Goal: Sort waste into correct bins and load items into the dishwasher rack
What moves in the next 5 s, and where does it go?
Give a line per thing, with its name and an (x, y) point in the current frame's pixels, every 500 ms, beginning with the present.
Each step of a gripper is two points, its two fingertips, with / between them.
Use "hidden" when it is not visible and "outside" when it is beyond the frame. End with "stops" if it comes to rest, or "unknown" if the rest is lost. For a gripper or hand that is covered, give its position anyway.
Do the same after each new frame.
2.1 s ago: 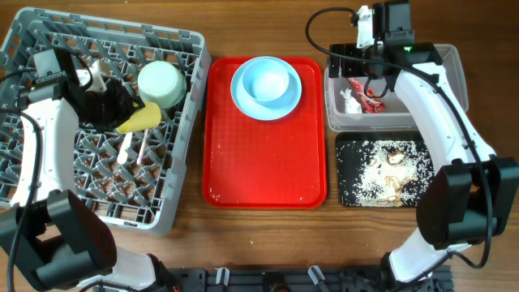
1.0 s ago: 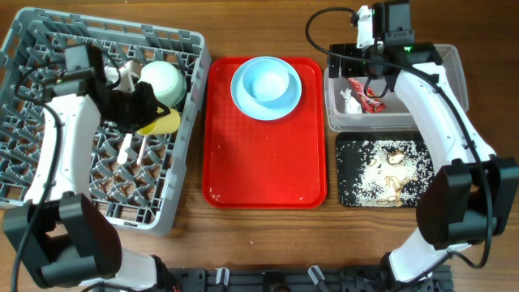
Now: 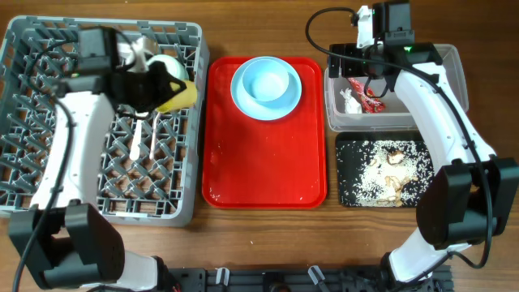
yellow cup: (176, 96) (169, 124) (170, 124) (170, 124) (170, 124) (170, 124) hidden (170, 124) stops
light blue bowl: (265, 80) (265, 80) (265, 80) (265, 80) (265, 80) (265, 80) (265, 80) (265, 80) (263, 87) (259, 98) (255, 109)
light blue plate: (266, 88) (266, 88) (266, 88) (266, 88) (266, 88) (266, 88) (266, 88) (266, 88) (263, 95) (259, 106) (254, 118)
robot's left gripper: (184, 86)/(184, 86) (173, 92)/(173, 91) (168, 97)/(171, 92) (168, 109)/(169, 108) (151, 116)/(153, 115) (158, 111)/(162, 108) (216, 109)/(233, 107) (243, 88)/(251, 87) (254, 102)/(254, 102) (252, 122)/(252, 122) (239, 140)/(242, 139)

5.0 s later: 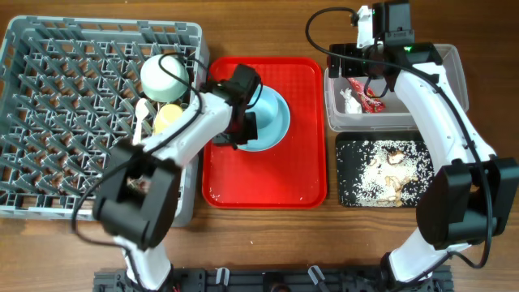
light blue bowl: (255, 109) (255, 109) (255, 109) (254, 109) (253, 109) (252, 109) (252, 109) (252, 109) (254, 109) (152, 73) (133, 86)
robot's left gripper: (239, 140)/(242, 139) (253, 103)/(269, 103) (265, 109)/(277, 109) (267, 111)/(276, 111) (275, 98)/(284, 98) (277, 110)/(286, 111) (274, 117)/(281, 118) (274, 122)/(276, 123) (271, 108)/(271, 108) (151, 51)/(151, 51) (123, 74)/(123, 74)

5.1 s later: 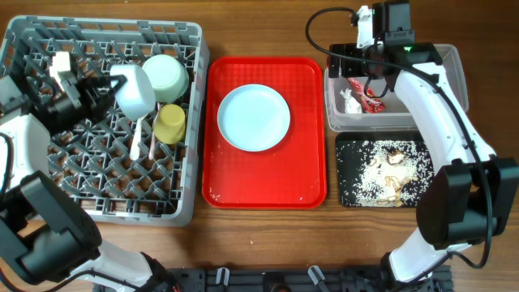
light blue bowl: (134, 91) (140, 106) (132, 115) (126, 122) stops
robot's left gripper: (126, 79)/(126, 79) (132, 94)/(132, 94) (102, 110)/(102, 99) (88, 113)/(85, 91) (150, 90)/(153, 88) (131, 108)/(132, 108) (118, 110)/(121, 107) (151, 94)/(187, 82) (247, 104)/(281, 108) (232, 119)/(259, 118) (222, 134)/(249, 126)

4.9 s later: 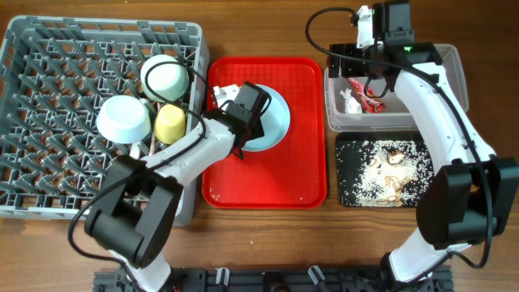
light blue plate: (254, 118) (244, 123) (256, 127) (271, 134) (274, 135) (280, 116) (254, 92) (177, 71) (100, 50) (87, 39) (91, 31)
robot's left gripper: (223, 130)/(250, 124) (232, 131)/(235, 130) (273, 138)/(280, 137) (278, 142)/(291, 143) (236, 126)/(253, 123) (245, 133)/(245, 133) (188, 44)/(188, 44) (37, 42)/(37, 42) (39, 51)/(39, 51) (70, 39)/(70, 39) (59, 30)/(59, 30)

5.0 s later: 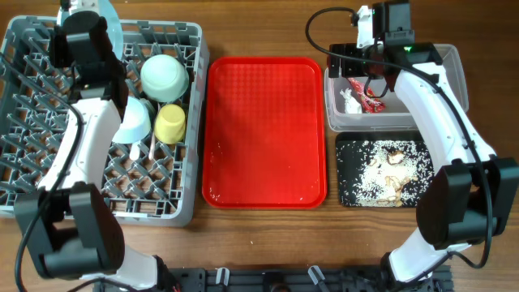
light blue plate: (91, 31) (105, 54) (104, 60) stops
robot's left gripper: (59, 30)/(59, 30) (94, 37)/(111, 41) (160, 44)/(190, 56) (202, 77)/(244, 84) (206, 93)/(246, 98) stops
robot's right gripper: (329, 61)/(367, 58) (329, 61)/(367, 58) (329, 61)/(367, 58) (329, 61)/(367, 58) (329, 61)/(367, 58) (329, 61)/(367, 58) (329, 61)/(367, 58) (330, 58)/(369, 55) (411, 59)/(479, 51) (449, 158)/outside (384, 138)/(437, 126)

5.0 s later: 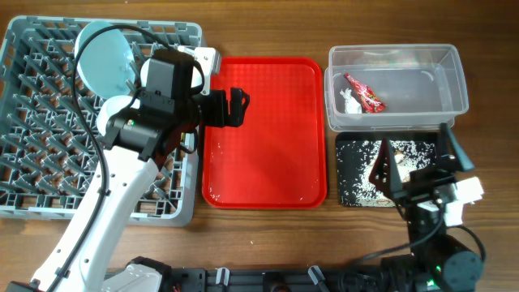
robot's left gripper: (207, 93)/(247, 98) (207, 93)/(247, 98) (207, 93)/(247, 98) (207, 93)/(247, 98) (202, 117)/(242, 121) (205, 114)/(243, 126) (158, 130)/(199, 139) (152, 147)/(191, 153) (145, 153)/(187, 158) stops
robot's right gripper: (386, 138)/(439, 125) (364, 147)/(407, 138) (352, 154)/(393, 147) stops

